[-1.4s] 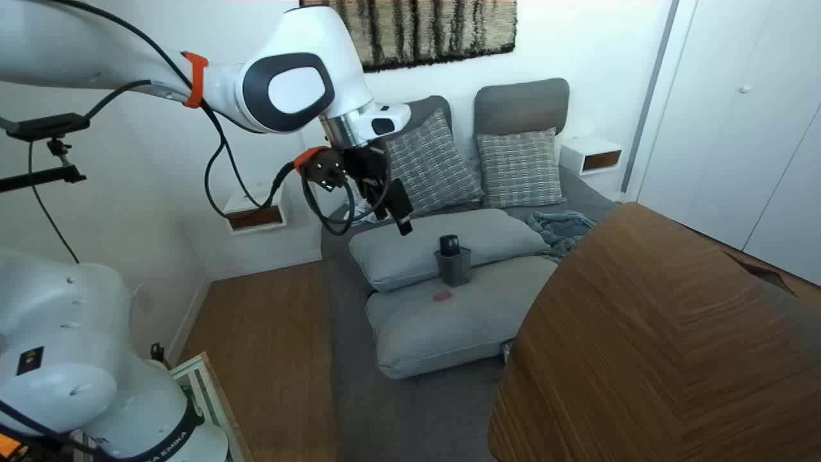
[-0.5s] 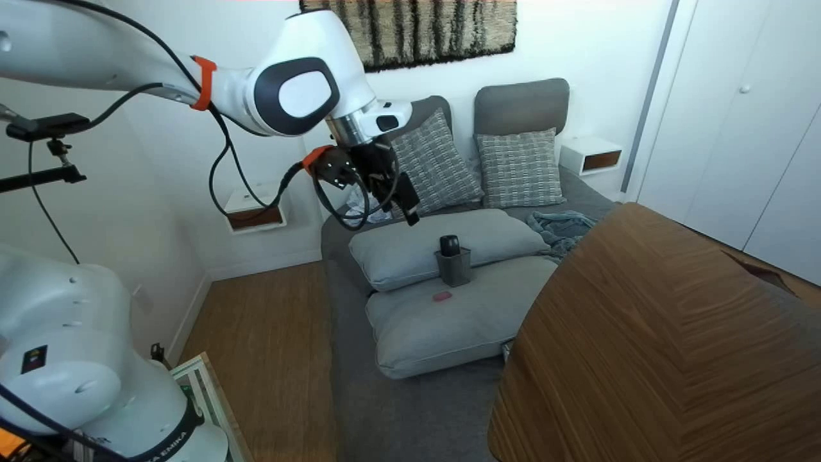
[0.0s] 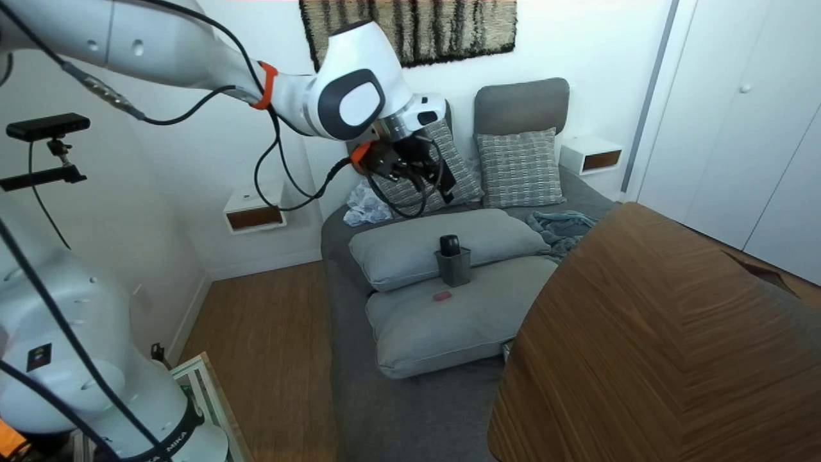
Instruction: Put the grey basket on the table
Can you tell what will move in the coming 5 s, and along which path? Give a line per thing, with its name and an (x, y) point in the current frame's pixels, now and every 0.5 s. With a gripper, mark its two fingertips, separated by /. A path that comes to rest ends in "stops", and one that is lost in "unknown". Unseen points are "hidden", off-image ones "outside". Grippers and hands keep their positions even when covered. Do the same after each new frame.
grey basket: (453, 267) (453, 267) (453, 267) (453, 267) (453, 267) (453, 267) (453, 267) (453, 267) (459, 261) (471, 247) (483, 233)
black oblong object: (452, 255) (452, 255) (452, 255) (452, 255) (452, 255) (452, 255) (452, 255) (452, 255) (457, 250) (468, 236) (478, 222)
gripper: (450, 201)/(424, 191) (460, 206)/(435, 197) (459, 203)/(433, 194) (459, 209)/(434, 200) (462, 245)/(441, 235) (463, 250)/(443, 239) (462, 256)/(446, 243) (464, 262)/(451, 249) (460, 270)/(454, 264) (457, 269)/(456, 268) (476, 240)/(474, 239)

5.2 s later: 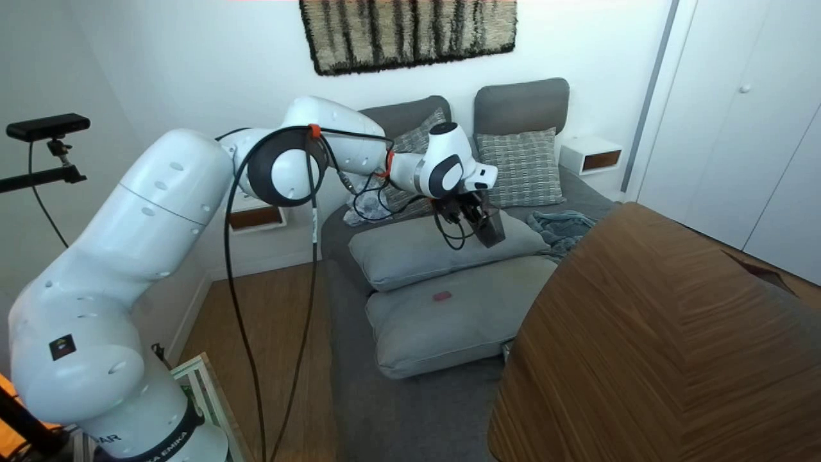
grey basket: (488, 227) (480, 225) (473, 224) (463, 228) (454, 232) (449, 218) (460, 216) (492, 220) (547, 234) (586, 256) (604, 265)
black oblong object: (482, 217) (475, 215) (468, 213) (458, 217) (451, 219) (447, 204) (458, 201) (491, 204) (554, 219) (600, 242) (617, 251)
gripper: (483, 228)/(482, 227) (486, 221)/(485, 219) (468, 223)/(467, 222) (458, 228)/(457, 227) (448, 237)/(447, 235) (446, 210)/(444, 208) (448, 207)/(446, 205) (478, 220)/(477, 217) (534, 237)/(534, 233) (573, 257)/(574, 254) (585, 263)/(586, 260)

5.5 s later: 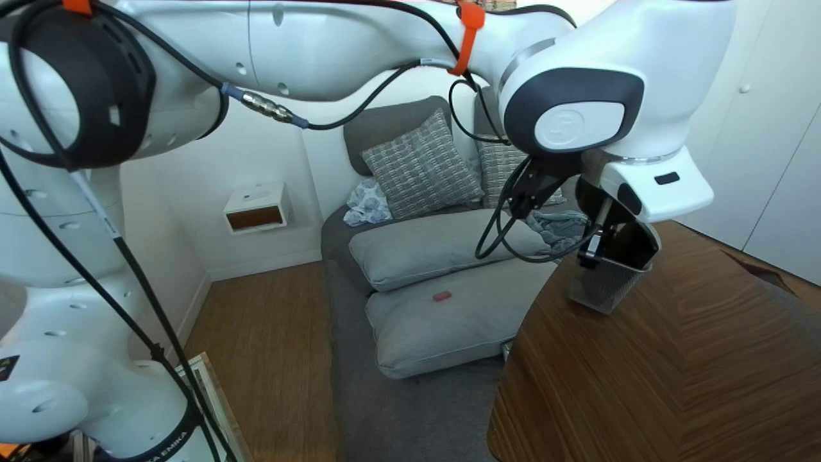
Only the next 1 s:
gripper: (589, 270)/(590, 267) (597, 275)/(602, 262) (592, 218)/(595, 181)

